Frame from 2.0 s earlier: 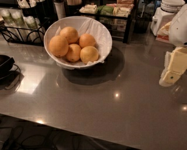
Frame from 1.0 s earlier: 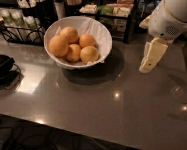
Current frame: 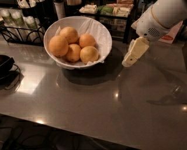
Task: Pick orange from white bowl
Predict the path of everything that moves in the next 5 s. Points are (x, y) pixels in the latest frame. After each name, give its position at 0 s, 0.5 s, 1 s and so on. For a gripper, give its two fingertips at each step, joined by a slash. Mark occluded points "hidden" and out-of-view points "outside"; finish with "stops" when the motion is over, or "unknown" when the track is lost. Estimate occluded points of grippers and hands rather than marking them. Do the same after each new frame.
robot gripper with cream fingers: (125, 64)/(132, 26) (120, 64)/(129, 27) (110, 64)/(124, 30) (106, 64)/(122, 31) (102, 64)/(118, 32) (99, 64)/(112, 31) (99, 64)/(110, 31) (95, 61)/(109, 32) (90, 59)/(108, 33) (91, 58)/(107, 34) (91, 56)/(103, 40)

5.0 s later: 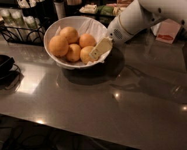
robot gripper with cream fingers: (91, 56)/(103, 40) (90, 56)/(102, 40) (86, 60)/(98, 44) (82, 62)/(95, 46) (80, 62)/(94, 46) (79, 62)/(93, 47) (79, 62)/(93, 47) (79, 63)/(93, 49) (81, 63)/(92, 50) (82, 62)/(92, 51) (82, 62)/(92, 51)

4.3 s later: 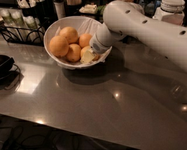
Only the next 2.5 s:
yellowish orange: (90, 54) (90, 54) (90, 54) (90, 54) (91, 51) (92, 49)
robot gripper with cream fingers: (82, 62)/(92, 51) (82, 62)/(92, 51) (82, 62)/(92, 51) (82, 62)/(92, 51) (84, 59)/(94, 47) (85, 57)/(95, 44)

